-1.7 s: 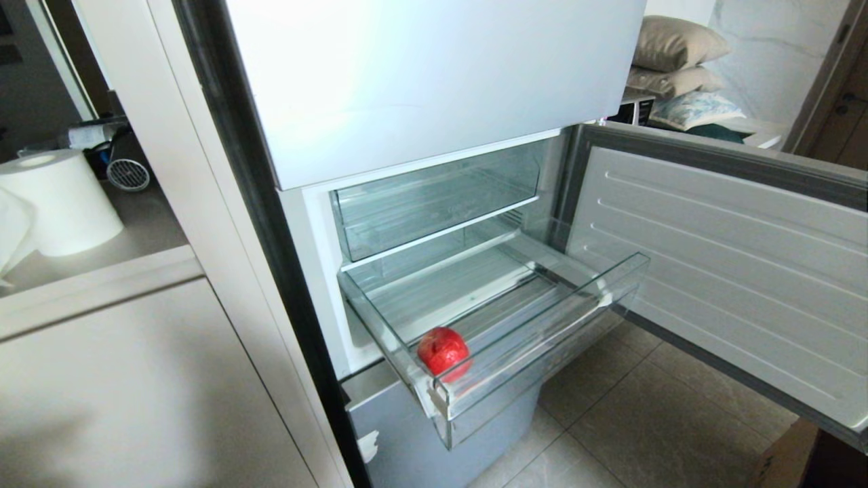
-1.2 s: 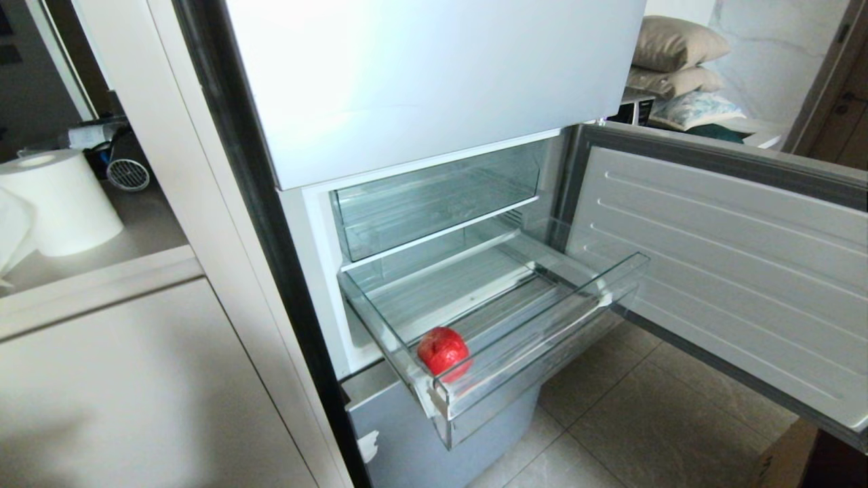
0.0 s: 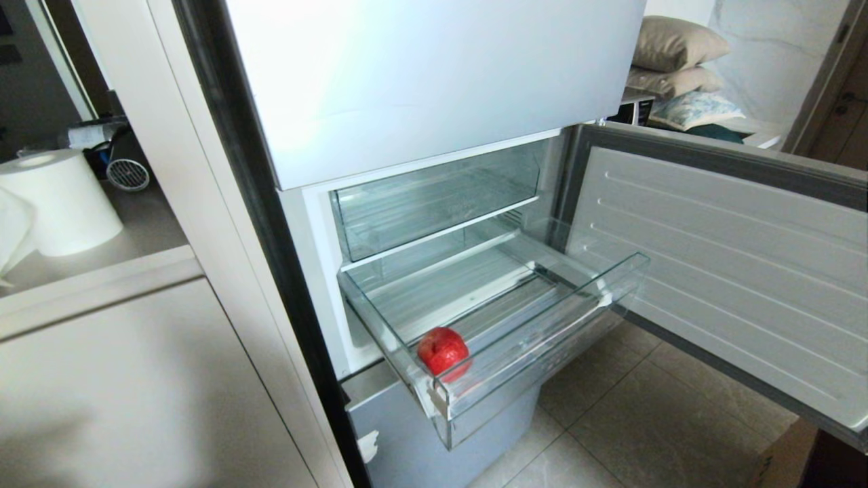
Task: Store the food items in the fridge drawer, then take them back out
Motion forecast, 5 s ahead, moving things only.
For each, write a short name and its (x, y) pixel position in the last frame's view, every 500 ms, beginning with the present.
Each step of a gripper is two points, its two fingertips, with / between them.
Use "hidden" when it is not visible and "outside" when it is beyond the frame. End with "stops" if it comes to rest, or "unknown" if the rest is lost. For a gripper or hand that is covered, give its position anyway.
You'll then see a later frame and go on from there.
right gripper: outside outside outside (674, 264)/(677, 260) (596, 275)/(600, 271) (518, 286)/(522, 282) (508, 288)/(512, 284) (711, 276)/(714, 270) outside outside outside

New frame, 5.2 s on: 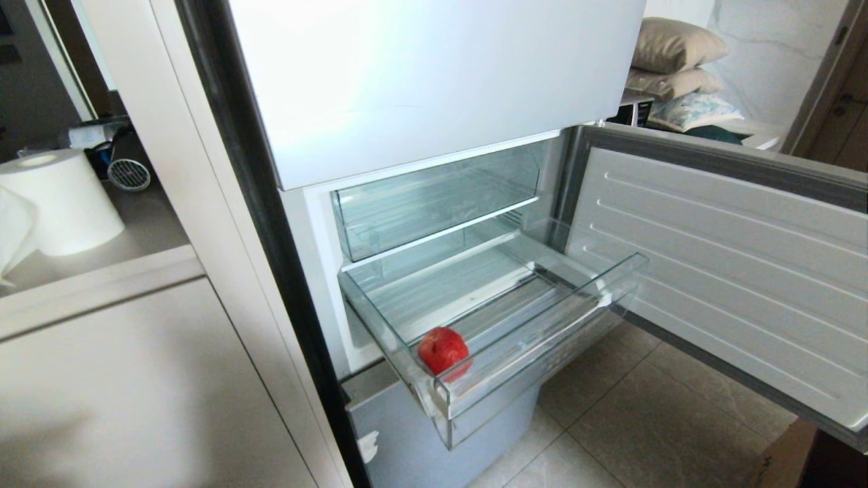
red apple: (443, 354) (488, 354) (560, 365) (585, 370) stops
right gripper: outside outside outside outside (787, 353)/(788, 349) (667, 318)/(670, 315) (620, 338)/(624, 334) (594, 351)/(598, 347) (594, 355)/(599, 351) (597, 363)/(603, 356) (589, 359)/(595, 354)

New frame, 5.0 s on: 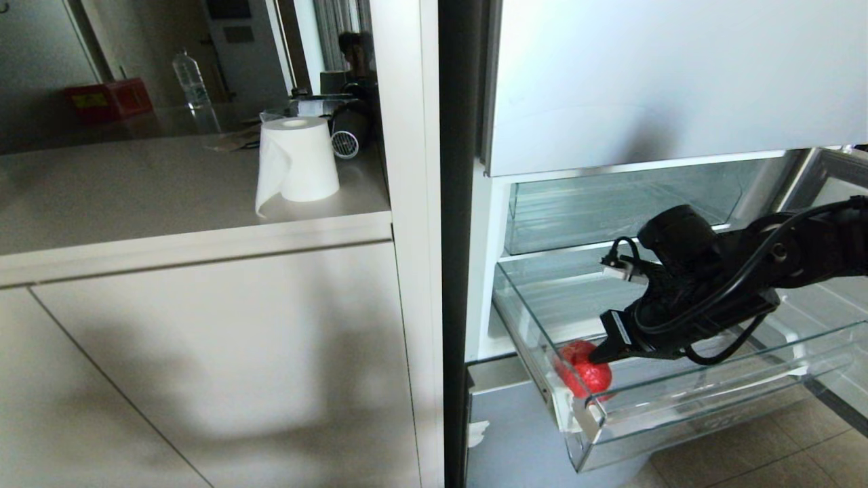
red apple: (583, 369) (572, 352) (568, 348) (565, 345) (563, 341) (561, 338) stops
right gripper: (589, 359)/(595, 354) (587, 315)/(593, 311) (587, 326)/(593, 321) (586, 342)/(593, 336) (586, 354)/(592, 347) (583, 344)/(590, 338) (580, 333)/(587, 329) (578, 327)/(585, 322) (562, 321)/(573, 316) (550, 323)/(565, 318) (545, 324)/(562, 320)

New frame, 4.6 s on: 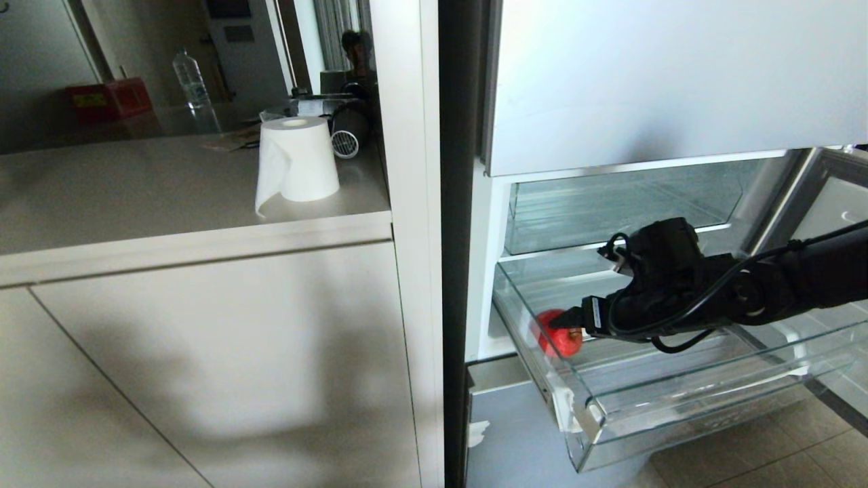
red apple: (557, 333) (557, 333) (557, 333) (557, 333) (560, 336) (593, 312) (734, 309) hidden hidden hidden hidden
right gripper: (548, 324)/(564, 319) (544, 324)/(561, 320) (541, 325)/(558, 322) (537, 325)/(555, 323) (542, 329)/(559, 325) (572, 310)/(585, 304) (702, 309)/(709, 298) outside outside outside outside

